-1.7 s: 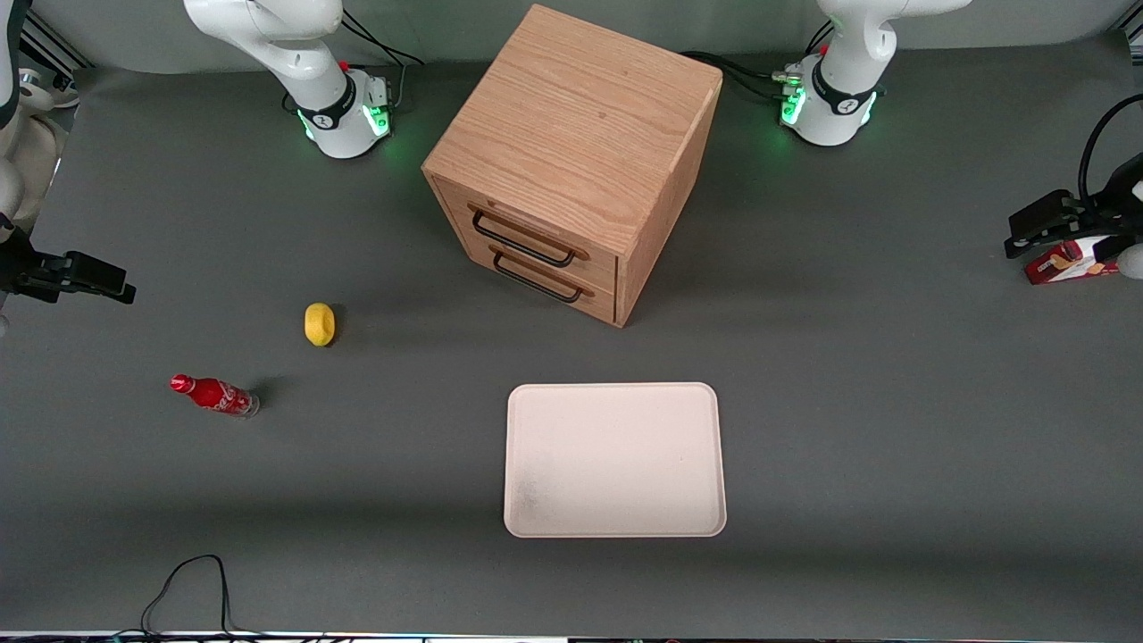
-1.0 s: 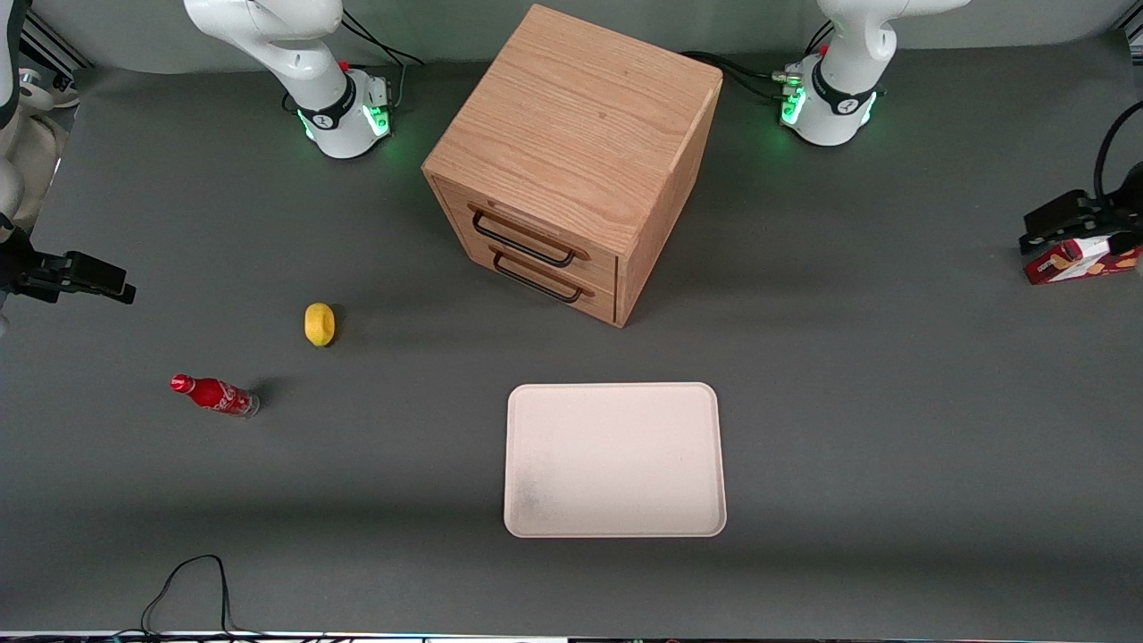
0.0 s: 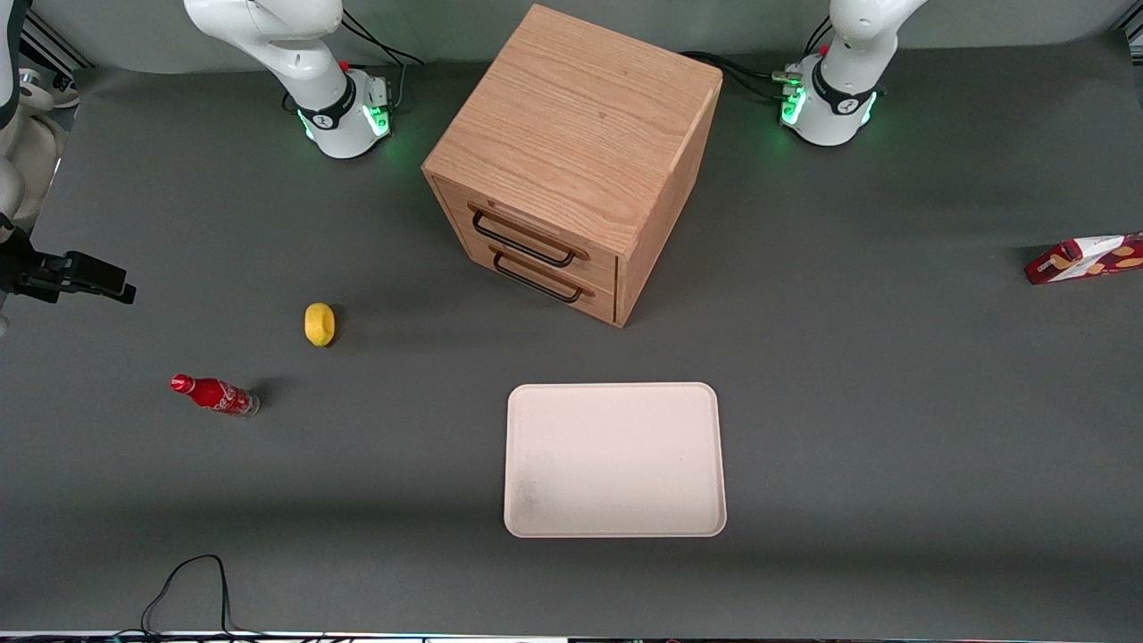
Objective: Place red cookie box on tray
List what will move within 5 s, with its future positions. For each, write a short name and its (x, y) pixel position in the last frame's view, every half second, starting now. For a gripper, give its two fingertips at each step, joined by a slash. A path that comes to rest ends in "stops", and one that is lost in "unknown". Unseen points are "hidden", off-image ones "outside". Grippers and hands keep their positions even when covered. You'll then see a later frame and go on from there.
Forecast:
red cookie box: (1089, 259) (1089, 259) (1089, 259) (1089, 259) (1089, 259) (1089, 259) (1089, 259) (1089, 259) (1091, 256) (1109, 245) hidden
gripper: outside outside outside outside outside outside (1141, 257)/(1128, 215) (1129, 263)/(1116, 227) (1119, 250)/(1118, 247) outside outside

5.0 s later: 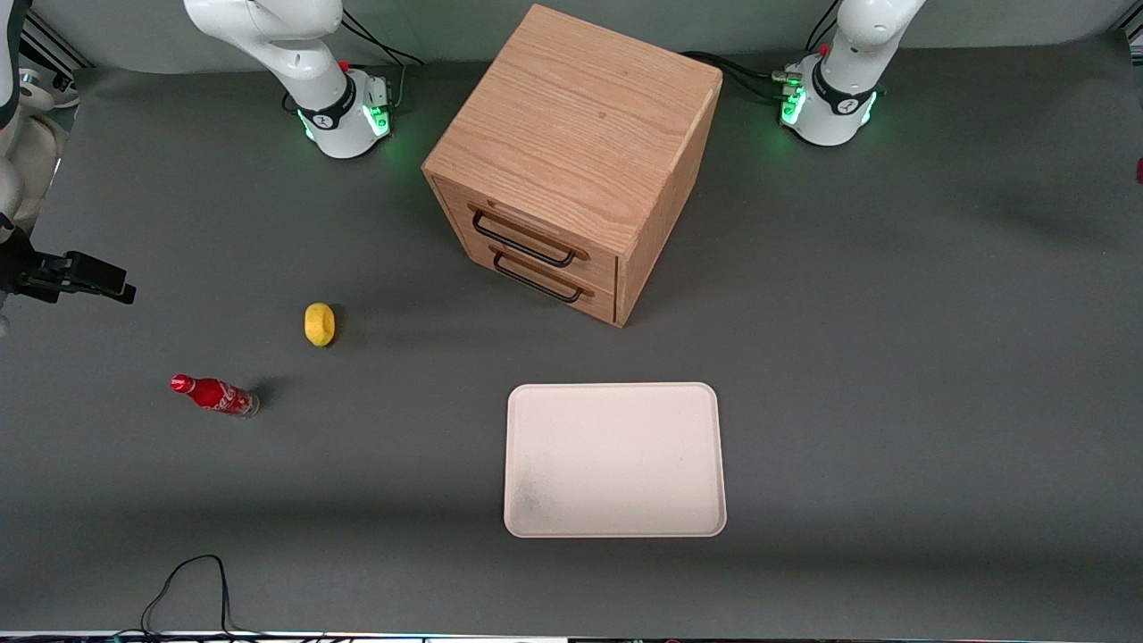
red cookie box: hidden hidden hidden (1051, 239) (883, 274) (760, 324) (710, 382) (705, 425) (699, 442) stops
gripper: outside outside outside (1091, 260)/(1092, 258) (893, 273)/(895, 273) (745, 321)/(747, 321) (713, 383)/(715, 382) (701, 426)/(702, 426) (695, 444)/(696, 444) (696, 451)/(700, 451) (682, 456)/(720, 452)

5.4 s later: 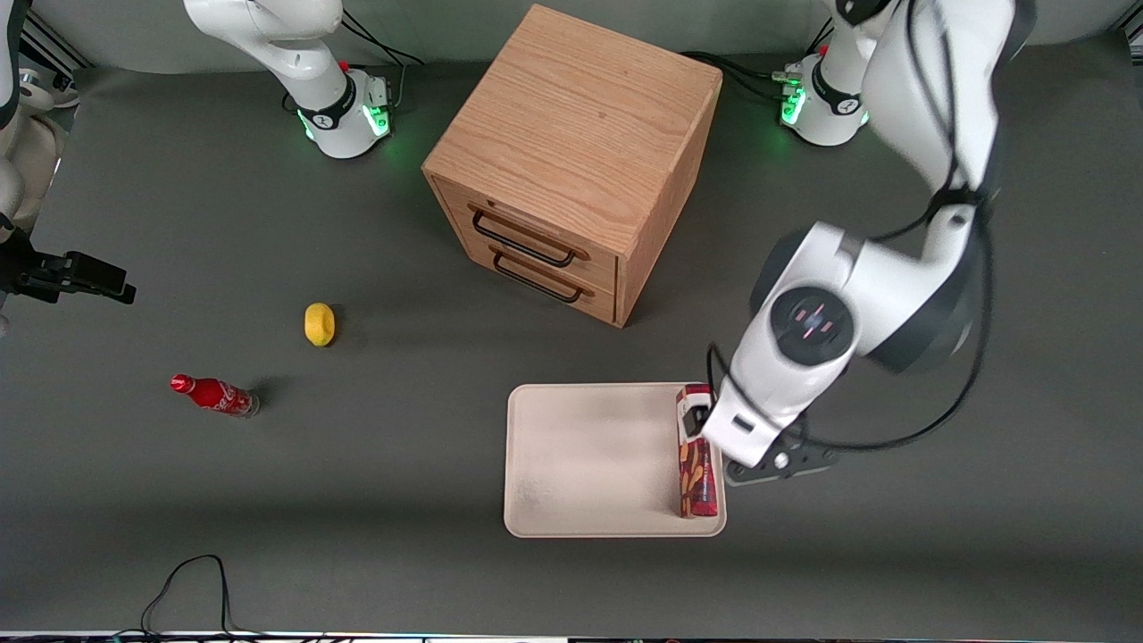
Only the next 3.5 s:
gripper: (704, 433)/(765, 422) (763, 340)/(837, 323) (876, 304)/(957, 289) (930, 291)/(1009, 278) (979, 288)/(1057, 276) (991, 287)/(1067, 277) (984, 282)/(1058, 273) (979, 273)/(1053, 266)

